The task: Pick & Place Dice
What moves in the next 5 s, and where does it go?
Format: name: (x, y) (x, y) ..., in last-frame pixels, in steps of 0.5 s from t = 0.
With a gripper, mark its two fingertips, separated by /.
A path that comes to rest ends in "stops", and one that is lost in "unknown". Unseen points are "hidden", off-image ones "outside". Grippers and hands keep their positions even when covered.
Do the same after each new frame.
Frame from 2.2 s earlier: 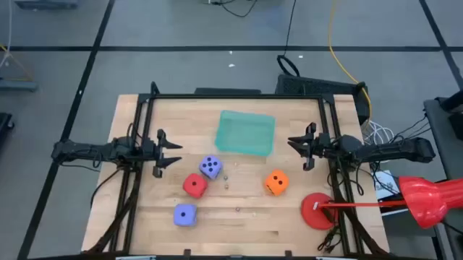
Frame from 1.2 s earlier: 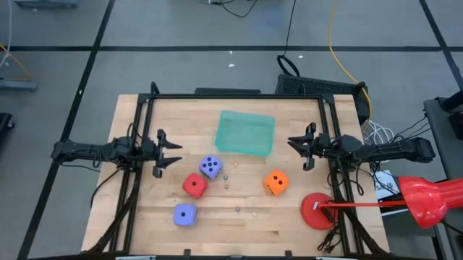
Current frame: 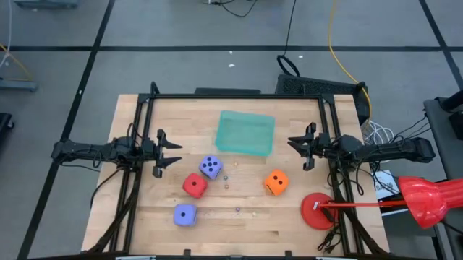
robot's left gripper: (183, 148)/(182, 158) (183, 148)/(182, 158) (183, 148)/(182, 158) (182, 147)/(182, 158) (181, 145)/(180, 155) (177, 138)/(174, 145) (176, 130)/(175, 136) (178, 132)/(179, 138) (180, 138)/(181, 139) (180, 134)/(181, 137) (196, 140)/(199, 144)

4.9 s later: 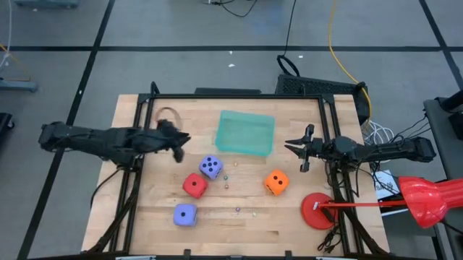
robot's left gripper: (193, 137)/(195, 140) (211, 151)/(217, 162) (209, 157)/(219, 170) (206, 155)/(217, 169) (214, 153)/(223, 167) (204, 154)/(216, 166) (204, 159)/(216, 172) (206, 160)/(217, 173) stops

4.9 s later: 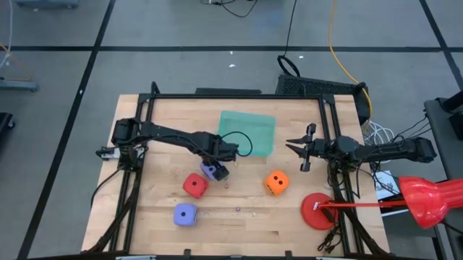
purple foam die: (211, 168) (211, 166) (209, 168) (206, 155) (207, 147) (221, 133) (234, 118) (236, 127) (237, 132) stops
robot's left gripper: (208, 159)/(218, 173) (206, 156)/(216, 170) (204, 158)/(214, 172) (200, 145)/(213, 157) (201, 142)/(214, 154) (218, 131)/(229, 141) (227, 109)/(239, 118) (233, 119)/(242, 132) (236, 121)/(239, 138) (234, 122)/(240, 137) (236, 122)/(238, 140)

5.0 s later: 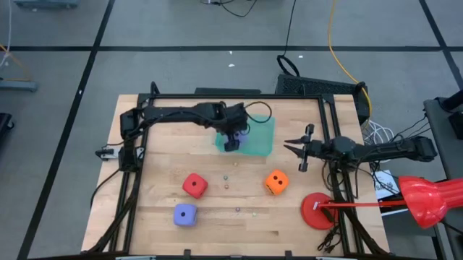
robot's left gripper: (236, 122)/(238, 140) (236, 122)/(237, 140) (237, 122)/(237, 140) (240, 124)/(240, 142) (241, 123)/(241, 142) (242, 124)/(242, 142) (241, 122)/(242, 141) (247, 124)/(247, 143) stops
robot's right gripper: (283, 144)/(284, 141) (272, 136)/(272, 135) (251, 131)/(251, 131) (246, 131)/(246, 131) stops

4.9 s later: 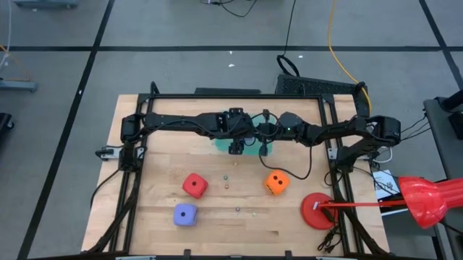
purple foam die: (242, 131) (242, 131) (241, 131) (239, 132) (240, 132) (242, 131) (241, 129) (241, 126) (247, 126) (256, 129) (256, 129)
robot's left gripper: (247, 122)/(246, 141) (245, 121)/(247, 140) (241, 119)/(247, 137) (244, 123)/(250, 140) (249, 119)/(255, 136) (249, 119)/(255, 136) (244, 118)/(252, 134) (244, 109)/(256, 122) (253, 119)/(259, 137) (264, 117)/(268, 136) (267, 121)/(271, 140)
robot's right gripper: (247, 131)/(247, 131) (247, 131)/(247, 131) (247, 131)/(247, 131) (248, 132)/(248, 132) (249, 132)/(249, 132) (252, 131)/(252, 131) (259, 131)/(259, 131) (256, 140)/(256, 140) (260, 140)/(260, 140) (260, 143)/(260, 143) (263, 134)/(263, 134)

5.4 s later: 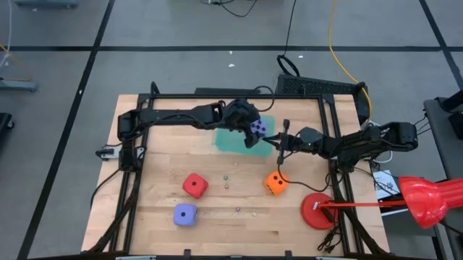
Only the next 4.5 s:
purple foam die: (255, 128) (251, 136) (250, 139) (249, 141) (249, 140) (249, 140) (249, 139) (249, 139) (248, 139) (239, 140)
robot's left gripper: (255, 120)/(262, 137) (249, 121)/(256, 137) (242, 124)/(248, 141) (246, 124)/(251, 142) (235, 128)/(237, 138) (219, 141)/(219, 142) (202, 140)/(202, 140) (199, 144)/(199, 144) stops
robot's right gripper: (262, 137)/(262, 137) (262, 137)/(262, 137) (263, 137)/(263, 137) (265, 139)/(265, 139) (266, 140)/(266, 140) (266, 140)/(266, 140) (265, 139)/(265, 139) (264, 132)/(264, 132) (260, 134)/(260, 134) (245, 135)/(245, 135)

